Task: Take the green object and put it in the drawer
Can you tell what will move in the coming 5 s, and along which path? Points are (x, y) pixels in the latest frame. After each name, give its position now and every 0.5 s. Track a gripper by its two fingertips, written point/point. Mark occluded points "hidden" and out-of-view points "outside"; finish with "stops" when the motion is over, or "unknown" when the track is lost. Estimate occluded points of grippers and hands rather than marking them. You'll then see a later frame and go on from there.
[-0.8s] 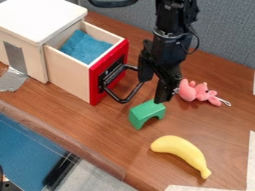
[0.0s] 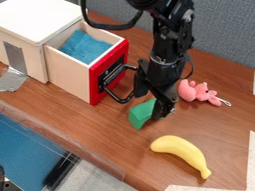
green arch block: (147, 114) (147, 114) (147, 114) (153, 114) (152, 102) (141, 73) (115, 39) (95, 37) (89, 39) (90, 48) (91, 53)
black robot gripper: (139, 96)/(157, 118) (140, 100)/(157, 123) (140, 106)/(157, 128) (145, 109)/(159, 125) (143, 99)/(156, 112) (131, 72)/(147, 82) (103, 39)/(122, 47) (85, 36)/(103, 45) (79, 38)/(96, 47) (78, 40)/(100, 51) (78, 41)/(102, 53)

